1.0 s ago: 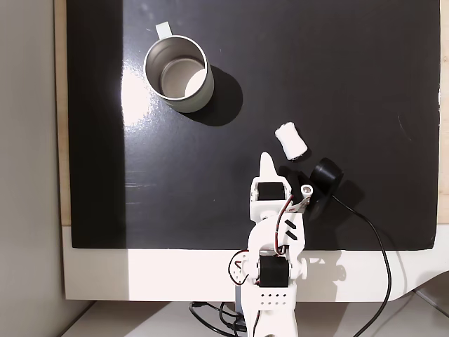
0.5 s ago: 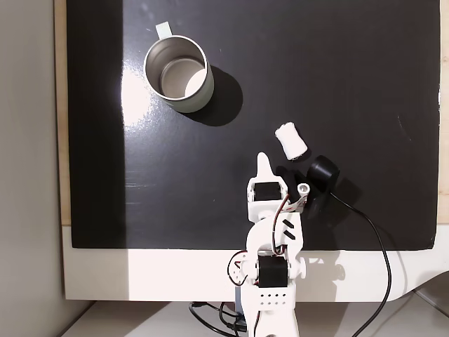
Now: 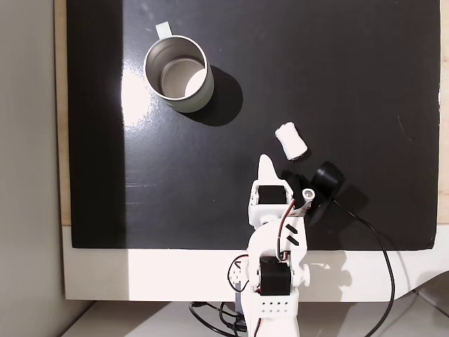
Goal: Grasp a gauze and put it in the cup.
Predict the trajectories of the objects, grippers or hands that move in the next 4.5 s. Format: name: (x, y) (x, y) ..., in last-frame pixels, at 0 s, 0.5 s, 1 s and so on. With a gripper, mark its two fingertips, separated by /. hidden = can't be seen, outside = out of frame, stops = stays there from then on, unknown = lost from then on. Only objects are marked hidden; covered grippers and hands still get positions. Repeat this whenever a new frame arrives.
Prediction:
white gauze roll: (291, 141) (291, 141) (291, 141) (290, 141) (284, 143) (278, 145) (244, 120) (204, 89) hidden hidden
gripper: (263, 151)/(263, 151) (277, 132)/(291, 139) (276, 141)/(299, 159) (287, 148)/(308, 169) (283, 146)/(300, 162) (281, 142)/(285, 144) (257, 113)/(262, 115) (210, 77)/(215, 79) (175, 64)/(180, 65) (173, 65)/(209, 74)

